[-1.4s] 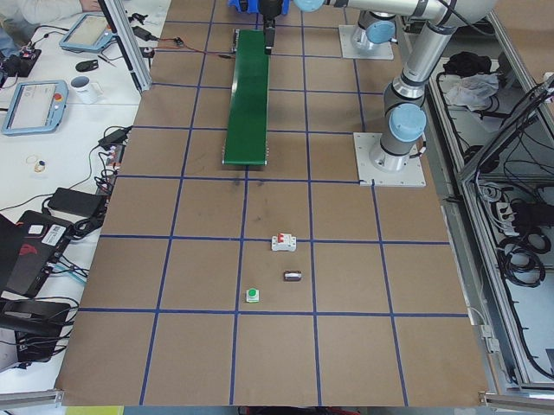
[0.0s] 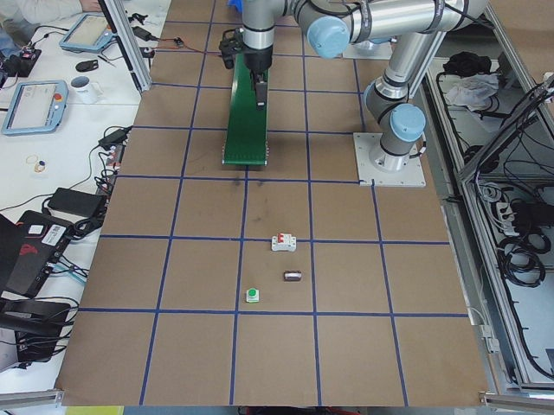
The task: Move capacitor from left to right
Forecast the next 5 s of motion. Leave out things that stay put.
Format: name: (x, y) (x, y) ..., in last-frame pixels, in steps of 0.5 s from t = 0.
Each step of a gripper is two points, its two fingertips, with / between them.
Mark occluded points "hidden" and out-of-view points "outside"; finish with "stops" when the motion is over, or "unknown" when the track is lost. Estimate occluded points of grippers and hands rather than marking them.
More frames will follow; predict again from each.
dark cylindrical capacitor: (293, 276) (293, 276) (293, 276) (293, 276) hidden hidden hidden hidden hidden (283, 236) (259, 176)
robot's left gripper: (261, 112)/(255, 93) (289, 189)/(278, 166) (299, 262)/(292, 234) (292, 284)/(291, 254) (291, 285)/(292, 257) (299, 293)/(298, 266) (299, 293)/(298, 268) (296, 285)/(295, 272) (293, 277)/(293, 267) (286, 239)/(285, 229) (257, 174)/(257, 166)

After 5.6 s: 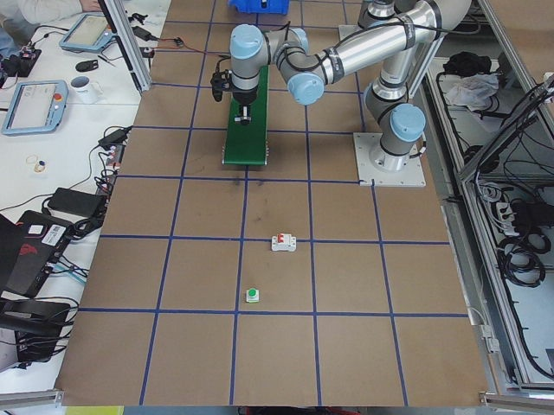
dark cylindrical capacitor: (242, 119) (248, 128) (253, 137) (253, 139) (251, 140) (247, 138) (242, 137) (244, 127) (244, 117) (245, 109) (246, 101)
robot's left gripper: (245, 125)/(245, 117) (242, 133)/(242, 126) (256, 142)/(256, 135) (258, 144)/(258, 137) (252, 144)/(252, 137) (247, 144)/(247, 137) (243, 144)/(244, 131) (254, 131)/(252, 113) (250, 92)/(247, 75) (248, 53)/(247, 36) (247, 37)/(246, 19)
robot's right gripper: (263, 11)/(260, 1) (261, 24)/(258, 16) (255, 32)/(253, 24) (247, 39)/(248, 31) (241, 42)/(243, 34) (242, 44)/(244, 35) (243, 45)/(245, 36) (243, 44)/(244, 36) (243, 45)/(245, 37) (245, 48)/(247, 41) (245, 49)/(247, 42)

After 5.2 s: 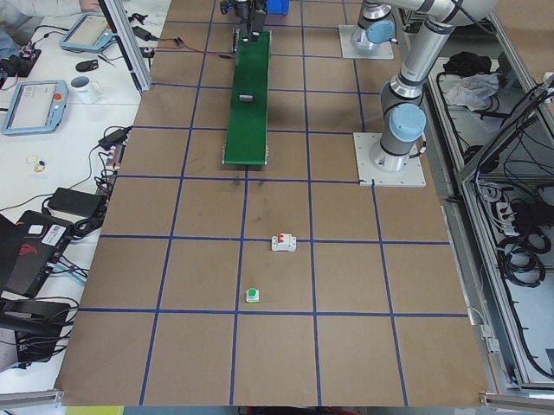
dark cylindrical capacitor: (246, 98) (246, 90) (247, 82) (248, 75) (248, 67) (249, 61) (249, 55) (249, 47) (249, 37) hidden hidden
robot's left gripper: (254, 42)/(254, 25) (268, 49)/(266, 32) stops
robot's right gripper: (246, 50)/(248, 43) (247, 51)/(249, 44) (246, 50)/(248, 44) (245, 50)/(247, 43) (245, 51)/(247, 44) (247, 52)/(249, 45) (247, 53)/(249, 47) (251, 54)/(252, 48) (253, 46)/(253, 42) (254, 9)/(254, 4) outside

